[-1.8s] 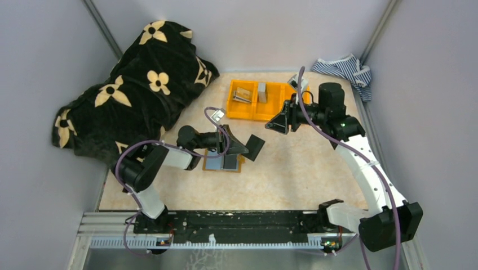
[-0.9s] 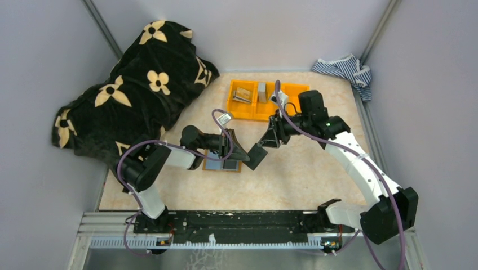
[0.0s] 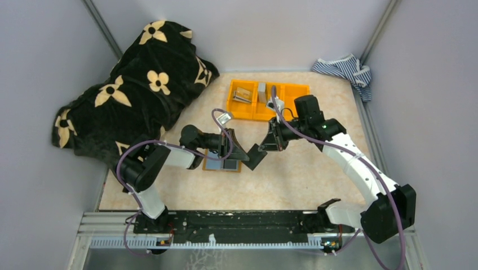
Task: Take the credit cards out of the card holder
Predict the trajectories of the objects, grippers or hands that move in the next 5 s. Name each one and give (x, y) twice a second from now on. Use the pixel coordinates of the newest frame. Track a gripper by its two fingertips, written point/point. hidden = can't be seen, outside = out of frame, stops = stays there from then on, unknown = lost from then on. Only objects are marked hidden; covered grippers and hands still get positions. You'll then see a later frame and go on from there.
black credit card: (255, 157) (262, 123) (267, 97) (268, 87) (270, 90) (269, 94) (268, 96) stops
robot's left gripper: (250, 159)/(250, 159) (240, 151)/(240, 152) (235, 139)/(237, 142) (234, 141)/(238, 146) (233, 142)/(237, 147) (234, 146)/(237, 150) stops
robot's right gripper: (258, 149)/(258, 149) (266, 124)/(266, 124) (269, 85)/(269, 85) (271, 78)/(271, 78) (271, 85)/(271, 85) (271, 90)/(271, 90) (270, 88)/(270, 88) (269, 87)/(269, 87) (268, 87)/(268, 87) stops

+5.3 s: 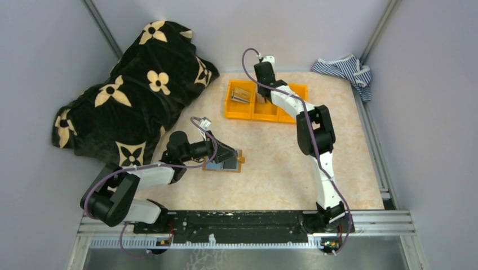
robot's left gripper: (234, 150)/(237, 154) (235, 150)/(238, 154) (234, 149)/(238, 153) (221, 149)/(232, 151) (222, 157)/(230, 158) (225, 161)/(232, 163) (224, 162)/(231, 164) (223, 162)/(230, 163) (224, 162)/(231, 163) (225, 160)/(231, 162) (228, 159)/(232, 161)
robot's right gripper: (264, 88)/(265, 88) (262, 85)/(263, 85) (267, 86)/(269, 85) (252, 134)/(255, 133) (243, 157)/(243, 157) (235, 153)/(235, 153) (236, 158)/(236, 158) (238, 162)/(238, 162) stops

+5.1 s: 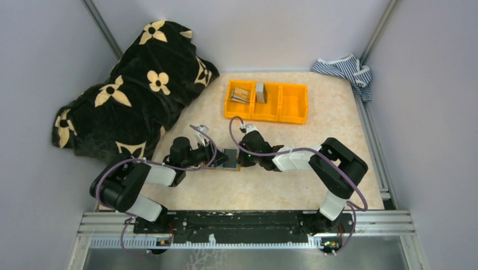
black credit card: (230, 158) (230, 158) (229, 157) (229, 157) (227, 158) (225, 159) (223, 160) (222, 160) (220, 165) (218, 161) (221, 152)
robot's left gripper: (226, 155)/(231, 157) (221, 156)/(227, 157) (224, 156)/(228, 156) (226, 160)/(228, 160) (227, 162)/(228, 162) (225, 167)/(226, 166) (221, 168)/(222, 167) (221, 168)/(221, 168) (218, 174)/(218, 174) (215, 172)/(215, 172) (215, 166)/(215, 166)
robot's right gripper: (238, 161)/(238, 161) (237, 161)/(237, 161) (236, 161)/(236, 161) (236, 161)/(236, 161) (236, 161)/(236, 161) (235, 160)/(235, 160) (234, 160)/(234, 160) (234, 159)/(234, 159) (233, 159)/(233, 159) (239, 153)/(239, 153) (245, 150)/(245, 150)

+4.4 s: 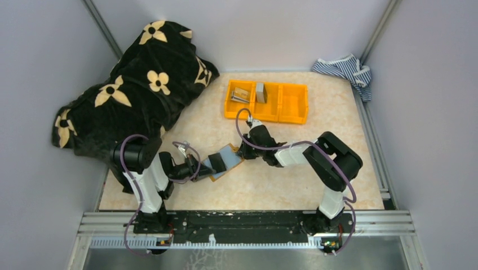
tan card holder with blue sleeves: (223, 162) (226, 160) (229, 158) stops
black credit card: (217, 163) (221, 153) (224, 144) (228, 134) (231, 134) (235, 137) (237, 137) (245, 137) (250, 165) (255, 182) (256, 185)
robot's left gripper: (216, 172)/(216, 172) (215, 168)/(215, 168) (218, 154)/(218, 154) (226, 146)/(226, 146) (229, 146)/(229, 146) (231, 148)/(231, 148) (234, 148)/(234, 148) (235, 147)/(233, 149) (235, 151)/(233, 153) (242, 171)/(240, 172) (245, 180)/(243, 181)
robot's right gripper: (238, 153)/(238, 153) (243, 150)/(243, 150) (243, 145)/(243, 145) (233, 144)/(237, 141) (238, 140)/(241, 136) (241, 135)/(244, 132) (241, 136)/(243, 134) (248, 136)/(248, 136) (256, 160)/(256, 160) (258, 181)/(258, 181) (259, 183)/(259, 183)

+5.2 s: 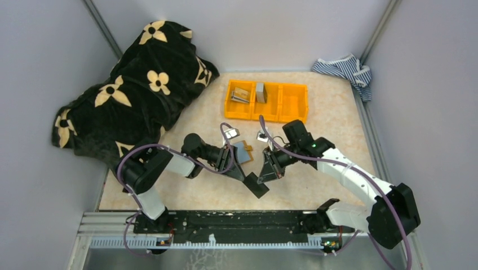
black credit card: (265, 93) (265, 93) (265, 93) hidden hidden (265, 93) (265, 93) (265, 93) (265, 95) (265, 97) (261, 109)
black credit card: (256, 185) (254, 183) (254, 179) (258, 149) (266, 96) (258, 87) (255, 85) (255, 82) (255, 85) (255, 87) (255, 89)
orange three-compartment bin: (266, 101) (266, 101) (266, 101) (266, 101) (266, 101) (266, 101) (266, 101) (266, 101) (267, 102) (267, 104) (264, 118)
robot's left gripper: (246, 180)/(244, 180) (246, 180)/(245, 180) (246, 179)/(246, 179) (252, 154)/(252, 154) (261, 95)/(261, 95) (252, 85)/(252, 85) (250, 86)/(250, 86) (250, 82)/(250, 82) (250, 85)/(250, 85) (250, 87)/(250, 87) (250, 90)/(250, 90)
robot's right gripper: (257, 182)/(257, 182) (255, 179)/(255, 179) (254, 174)/(255, 172) (290, 131)/(299, 131) (290, 135)/(297, 136) (282, 118)/(288, 119) (276, 98)/(284, 99) (274, 98)/(282, 98) (278, 102)/(281, 103) (278, 105)/(282, 105) (275, 118)/(279, 118)

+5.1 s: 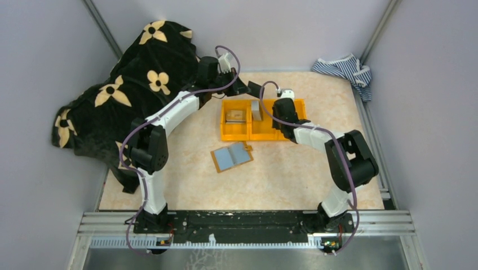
black credit card: (255, 90) (256, 95) (257, 98) (263, 101) (260, 106) (260, 110) (261, 115) (261, 118) stops
robot's left gripper: (250, 90)/(250, 90) (252, 94)/(252, 94) (254, 97)/(254, 97) (260, 100)/(260, 100) (256, 104)/(256, 104) (262, 107)/(262, 107) (261, 109)/(261, 109) (257, 114)/(257, 114) stops
robot's right gripper: (275, 120)/(279, 120) (270, 123)/(281, 123) (272, 110)/(287, 110) (275, 117)/(291, 117) (277, 122)/(292, 122) (275, 123)/(290, 122) (274, 126)/(289, 126) stops

